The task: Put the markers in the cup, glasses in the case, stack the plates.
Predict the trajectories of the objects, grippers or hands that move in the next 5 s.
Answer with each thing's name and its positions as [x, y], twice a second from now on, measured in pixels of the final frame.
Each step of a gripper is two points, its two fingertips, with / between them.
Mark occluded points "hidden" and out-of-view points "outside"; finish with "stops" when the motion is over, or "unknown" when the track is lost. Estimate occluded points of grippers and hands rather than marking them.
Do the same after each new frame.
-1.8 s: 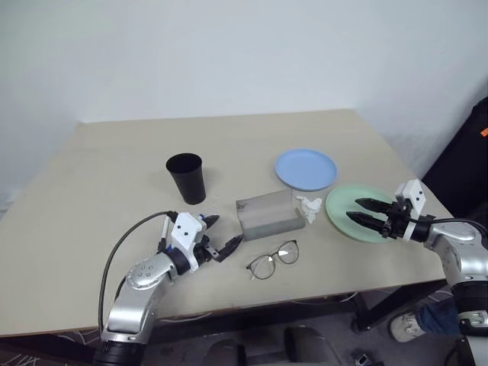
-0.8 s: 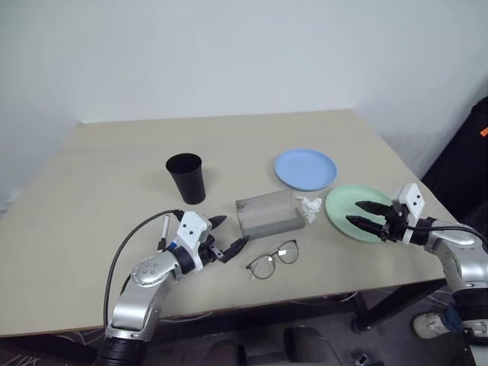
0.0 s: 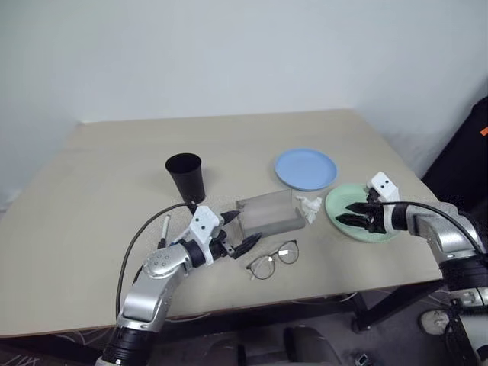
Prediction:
green plate: [364, 213] [364, 213] [361, 210] [364, 200] [361, 167] [332, 149] [307, 159] [302, 166] stops
left gripper: [241, 211]/[262, 233] [249, 209]/[269, 233] [251, 209]/[271, 233] [252, 209]/[273, 233] [252, 208]/[273, 232] [249, 203]/[271, 225] [245, 201]/[267, 222] stops
right gripper: [345, 207]/[335, 217] [336, 218]/[326, 228] [337, 218]/[332, 225] [343, 204]/[340, 211] [342, 176]/[339, 183] [318, 163]/[314, 169] [299, 168]/[295, 175] [301, 164]/[295, 176] [311, 176]/[303, 188] [310, 194]/[303, 203] [308, 203]/[303, 209]

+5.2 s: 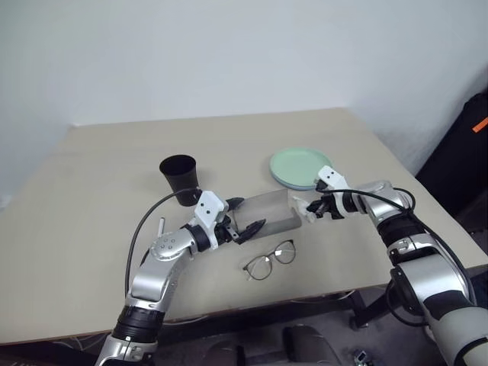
crumpled white tissue: [305, 209] [311, 166] [311, 159] [304, 172] stops
eyeglasses: [271, 259] [271, 259] [271, 259] [271, 259] [271, 259] [271, 259] [271, 259] [271, 259] [270, 257] [272, 259] [280, 215]
left gripper: [245, 198]/[267, 220] [246, 198]/[267, 220] [247, 199]/[268, 220] [245, 199]/[266, 220] [246, 200]/[265, 223] [258, 214]/[272, 241] [264, 228]/[273, 255] [269, 241]/[274, 259] [271, 249]/[274, 255] [273, 249]/[276, 254] [278, 207]/[281, 212]
right gripper: [309, 206]/[306, 210] [314, 165]/[311, 169] [313, 159]/[310, 162] [317, 147]/[306, 161] [319, 207]/[316, 227] [314, 214]/[311, 235] [307, 213]/[302, 234] [304, 210]/[298, 230] [305, 210]/[299, 230] [305, 207]/[298, 227] [307, 200]/[300, 220]

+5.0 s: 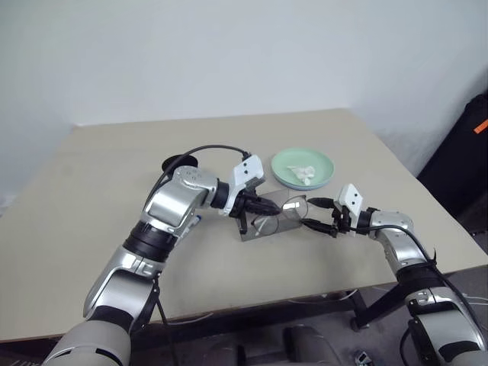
eyeglasses: [280, 215] [272, 207] [269, 214] [269, 223] [267, 220] [265, 220] [266, 221] [270, 226] [271, 227] hidden hidden
grey glasses case: [267, 216] [267, 216] [267, 216] [268, 216] [268, 218] [268, 218] [270, 220] [271, 226] stops
left gripper: [278, 207]/[281, 212] [272, 200]/[274, 204] [268, 207]/[271, 212] [268, 217]/[271, 222] [270, 210]/[274, 226] [268, 177]/[272, 181] [261, 195]/[264, 199] [265, 212]/[267, 216] [259, 211]/[262, 215] [241, 196]/[243, 200] [204, 197]/[222, 211]
right gripper: [307, 200]/[300, 220] [306, 209]/[300, 229] [306, 212]/[300, 231] [307, 211]/[300, 230] [306, 211]/[300, 230] [306, 210]/[300, 230] [306, 212]/[300, 231] [307, 211]/[303, 230] [308, 210]/[303, 229] [307, 207]/[302, 227] [307, 205]/[301, 226]

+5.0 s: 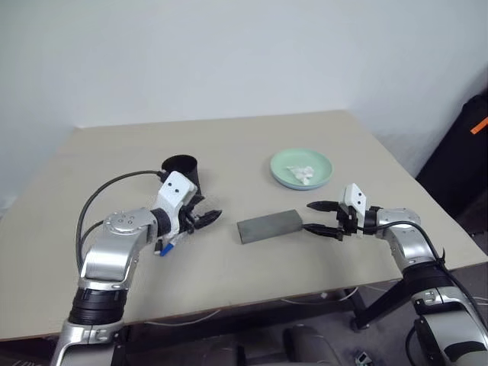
blue-capped marker: [181, 235] [181, 235] [181, 235] [193, 198] [207, 151] [180, 128] [179, 158] [181, 176] stops
left gripper: [204, 197]/[222, 211] [178, 216]/[197, 228] [181, 221]/[197, 231] [195, 186]/[205, 191] [210, 137]/[217, 141] [179, 113]/[187, 115] [168, 109]/[187, 114] [152, 108]/[176, 112] [132, 156]/[156, 157] [131, 213]/[156, 214] [149, 223]/[172, 224]

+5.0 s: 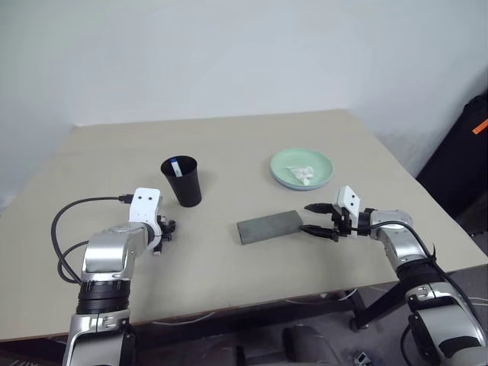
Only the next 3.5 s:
black-capped marker: [161, 236] [161, 236] [203, 230] [208, 149] [175, 127] [180, 143] [187, 174] [188, 179]
left gripper: [149, 223]/[172, 224] [159, 225]/[166, 225] [210, 216]/[215, 220] [213, 133]/[219, 136] [175, 111]/[182, 113] [176, 119]/[186, 121] [174, 118]/[196, 125] [169, 122]/[191, 128]
right gripper: [304, 207]/[298, 227] [304, 207]/[298, 227] [302, 207]/[296, 227] [302, 205]/[295, 224] [302, 194]/[296, 213] [303, 189]/[297, 207] [304, 188]/[298, 206] [305, 185]/[298, 203]

